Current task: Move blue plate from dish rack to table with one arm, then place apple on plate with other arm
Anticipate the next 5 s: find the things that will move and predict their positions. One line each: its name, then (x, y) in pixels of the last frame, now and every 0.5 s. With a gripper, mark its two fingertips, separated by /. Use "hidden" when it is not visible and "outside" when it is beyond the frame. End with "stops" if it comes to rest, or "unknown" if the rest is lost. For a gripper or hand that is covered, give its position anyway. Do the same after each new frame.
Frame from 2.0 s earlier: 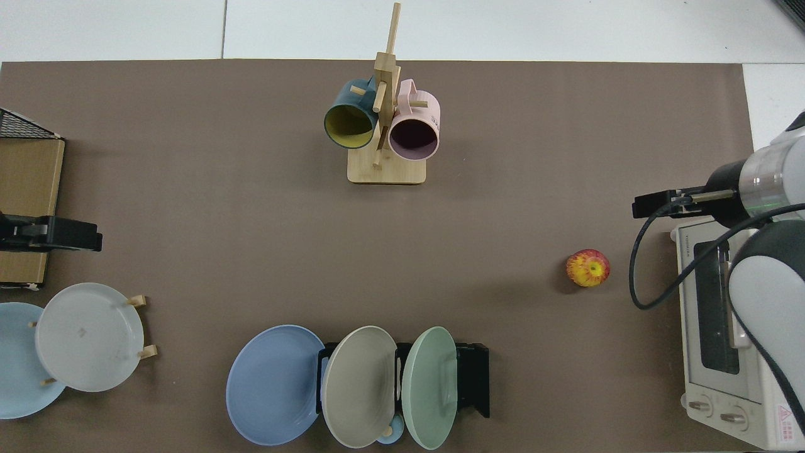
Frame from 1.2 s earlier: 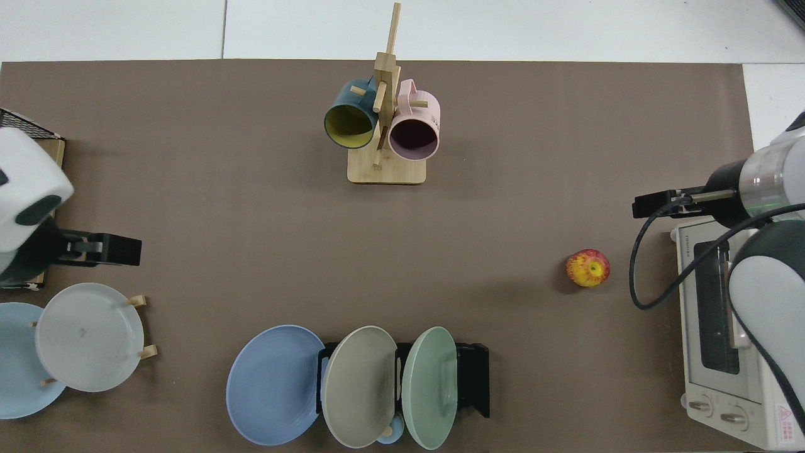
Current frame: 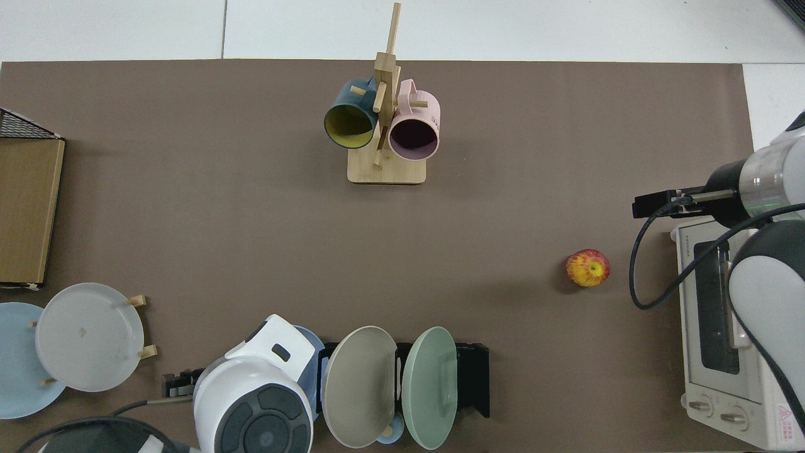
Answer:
blue plate: (277, 385) (277, 385) (277, 385) (277, 385) (277, 385) (279, 383) (278, 381) (263, 367) (222, 330) (224, 272) (301, 236)
red and yellow apple: (587, 268) (587, 268) (587, 268) (587, 268) (587, 268) (587, 268) (587, 268) (587, 268) (588, 268) (598, 258) (623, 228)
robot's left gripper: (256, 369)/(191, 378) (253, 363)/(191, 372) (264, 370)/(206, 374) (267, 373)/(214, 376) (260, 369)/(212, 371) (250, 367)/(217, 369) (234, 366)/(228, 367) (224, 363)/(220, 363) (163, 350)/(159, 351) (150, 270)/(145, 270) (246, 237)/(242, 239)
robot's right gripper: (697, 208)/(638, 211) (697, 208)/(638, 211) (697, 208)/(638, 211) (697, 208)/(638, 211) (701, 208)/(641, 211) (650, 225)/(599, 227) (607, 245)/(562, 245) (601, 260)/(558, 260) (595, 269)/(562, 269) (604, 254)/(570, 254) (641, 213)/(600, 214)

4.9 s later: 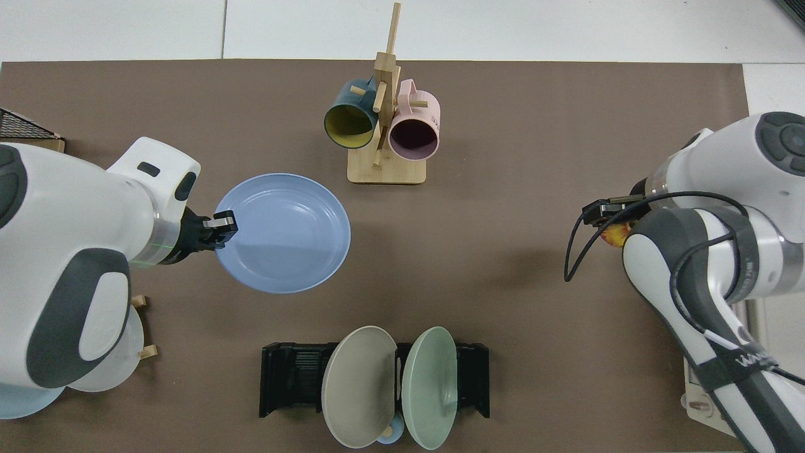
blue plate: (282, 233) (369, 247) (377, 276) (386, 276) stops
red and yellow apple: (621, 230) (630, 220) (630, 220) (630, 220) (630, 220) (629, 221) (610, 225) (549, 239) (464, 261) hidden hidden
robot's left gripper: (221, 242)/(218, 243) (319, 257)/(317, 258) (330, 283)/(327, 284) (341, 282)/(339, 283) (337, 287)/(324, 288) (302, 263)/(250, 268) (187, 253)/(121, 257) (130, 254)/(61, 257) (147, 251)/(79, 251) (142, 236)/(75, 241) (136, 233)/(68, 239)
robot's right gripper: (635, 220)/(595, 222) (643, 209)/(602, 211) (642, 209)/(601, 211) (642, 209)/(601, 211) (642, 209)/(601, 211) (641, 209)/(600, 211) (637, 210)/(596, 213) (571, 223)/(531, 228) (481, 251)/(441, 251) (403, 285)/(367, 282) (408, 285)/(372, 281)

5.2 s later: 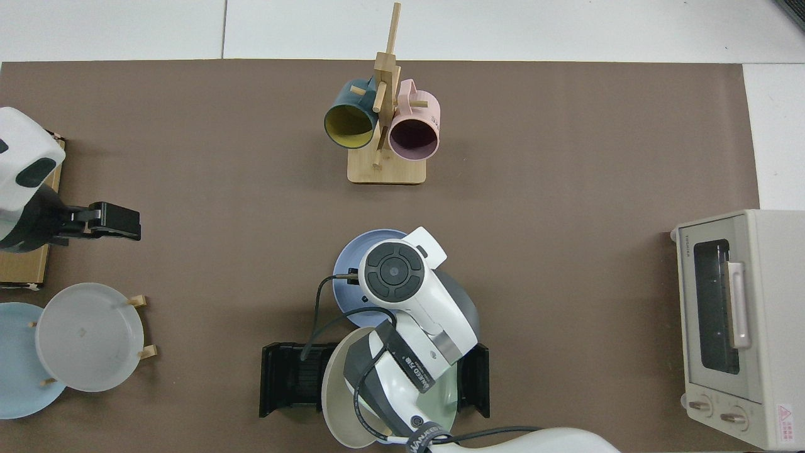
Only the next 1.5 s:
robot's right gripper: (409, 284)/(369, 281) (412, 269)/(364, 263) (553, 190)/(497, 193) (685, 194)/(627, 201)

